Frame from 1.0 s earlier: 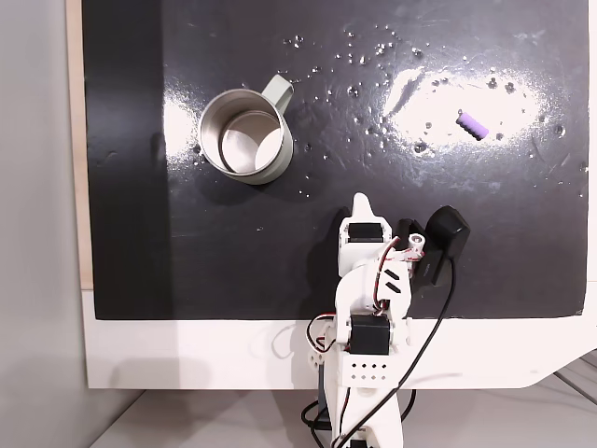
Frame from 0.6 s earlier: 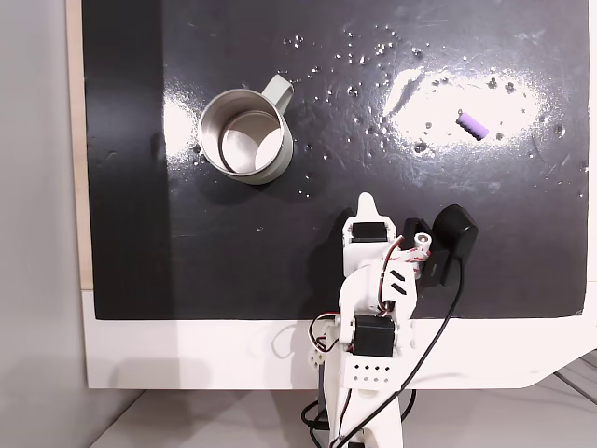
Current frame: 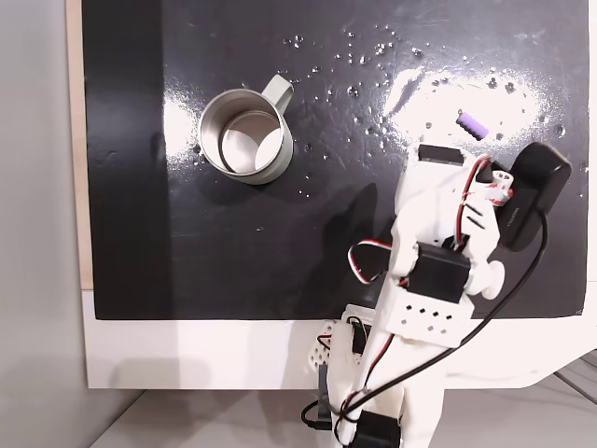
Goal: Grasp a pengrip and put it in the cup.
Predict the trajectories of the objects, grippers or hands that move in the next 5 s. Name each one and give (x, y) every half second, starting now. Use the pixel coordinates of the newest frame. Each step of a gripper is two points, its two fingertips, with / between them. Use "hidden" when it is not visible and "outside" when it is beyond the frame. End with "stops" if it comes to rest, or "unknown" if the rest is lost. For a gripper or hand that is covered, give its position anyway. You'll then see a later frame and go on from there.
purple pen grip: (472, 126) hidden hidden (472, 126) (472, 126) (472, 127) (439, 94) (400, 56) hidden hidden hidden
gripper: (425, 143)/(425, 143) (454, 127)/(456, 123) (455, 141)/(473, 117) (455, 151)/(473, 129) (460, 146)/(478, 125) (465, 144)/(466, 142) (471, 104)/(472, 103) (320, 70)/(320, 69) (240, 119)/(239, 118) (233, 145)/(222, 132) unknown

